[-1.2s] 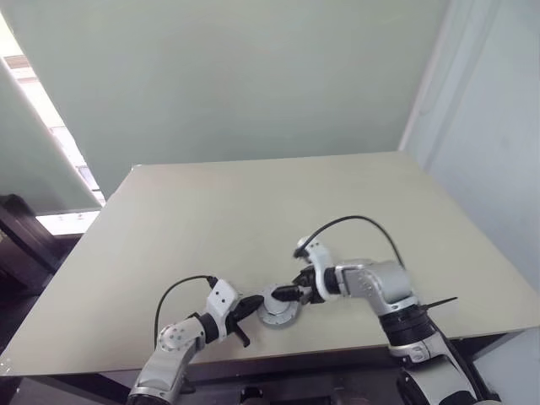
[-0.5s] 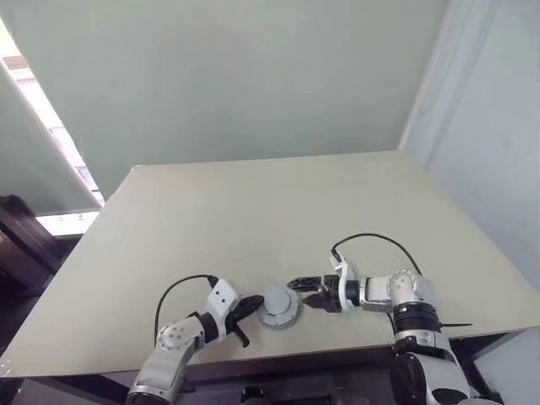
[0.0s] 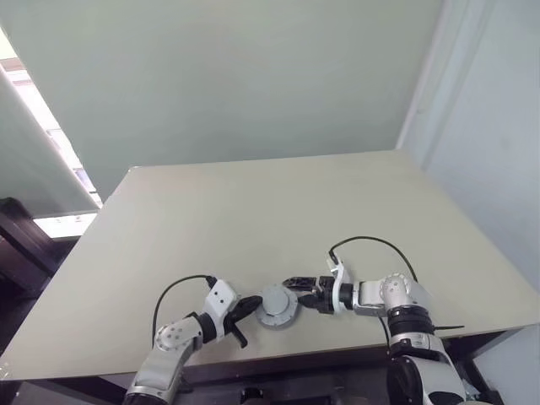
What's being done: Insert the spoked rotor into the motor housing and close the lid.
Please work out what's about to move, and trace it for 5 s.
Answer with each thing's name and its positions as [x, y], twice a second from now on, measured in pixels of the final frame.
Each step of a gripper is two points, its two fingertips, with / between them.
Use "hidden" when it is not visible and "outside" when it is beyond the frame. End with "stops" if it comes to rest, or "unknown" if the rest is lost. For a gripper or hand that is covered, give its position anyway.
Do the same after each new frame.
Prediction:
round grey motor housing with lid: [277, 306] [275, 309] [273, 312] [272, 313] [270, 312] [264, 310] [261, 294] [261, 283] [257, 282] [255, 280] [254, 277]
left gripper: [262, 299]/[254, 308] [262, 299]/[254, 308] [262, 298]/[254, 308] [262, 297]/[254, 307] [248, 290]/[255, 302] [221, 282]/[245, 295] [200, 282]/[222, 273] [223, 284]/[234, 271] [246, 283]/[254, 268] [253, 280]/[259, 265] [249, 277]/[254, 263]
right gripper: [282, 283]/[297, 300] [275, 295]/[292, 311] [276, 306]/[287, 316] [277, 309]/[285, 318] [276, 307]/[283, 317] [273, 305]/[279, 315] [271, 290]/[275, 301] [271, 278]/[274, 290] [267, 278]/[271, 290] [264, 275]/[269, 288] [260, 270]/[267, 286]

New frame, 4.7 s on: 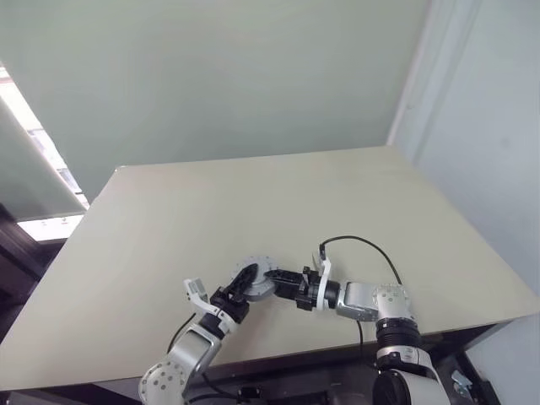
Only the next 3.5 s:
round grey motor housing with lid: [256, 278] [253, 277] [248, 273] [208, 261] [178, 270] [176, 273] [173, 277] [169, 280]
left gripper: [251, 278]/[256, 264] [248, 277]/[252, 262] [243, 274]/[246, 260] [206, 263]/[207, 248] [179, 270]/[179, 256] [176, 273]/[177, 259] [172, 273]/[182, 260] [156, 278]/[168, 267]
right gripper: [264, 273]/[268, 287] [257, 268]/[267, 286] [261, 262]/[275, 276] [268, 268]/[287, 256] [258, 292]/[275, 266] [256, 298]/[274, 268] stops

